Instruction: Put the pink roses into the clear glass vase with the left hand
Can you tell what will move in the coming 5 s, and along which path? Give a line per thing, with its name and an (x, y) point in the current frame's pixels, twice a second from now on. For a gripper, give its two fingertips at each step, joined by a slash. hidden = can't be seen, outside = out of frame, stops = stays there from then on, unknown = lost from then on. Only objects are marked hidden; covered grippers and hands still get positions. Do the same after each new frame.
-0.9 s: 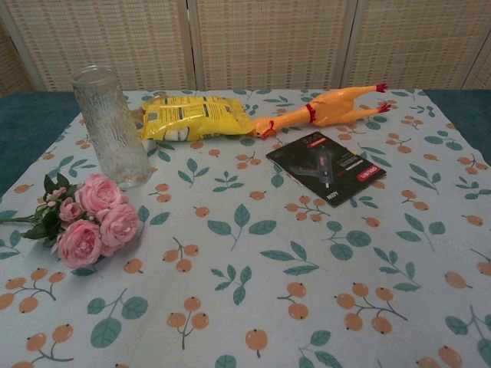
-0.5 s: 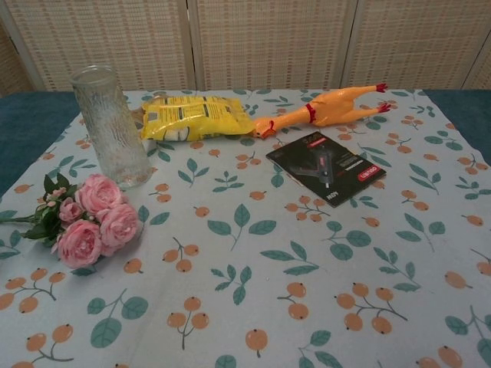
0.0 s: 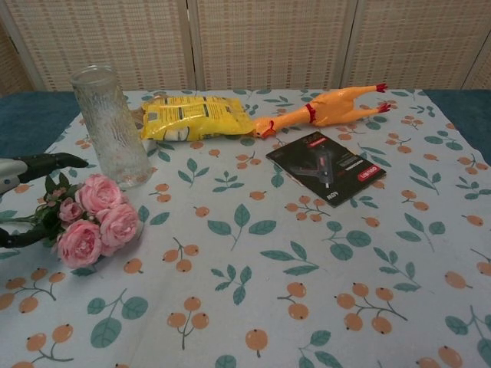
pink rose bouquet: (80, 220) (79, 219) (75, 212) (19, 69) (44, 8) (61, 8) (75, 11) (90, 25) (96, 38) (89, 40) (90, 40)
robot gripper: (87, 164)/(49, 232) (97, 177)/(65, 240) (86, 186)/(68, 222) outside outside outside outside (91, 20)/(111, 29) (77, 15)/(102, 63) (61, 21)/(78, 105) outside

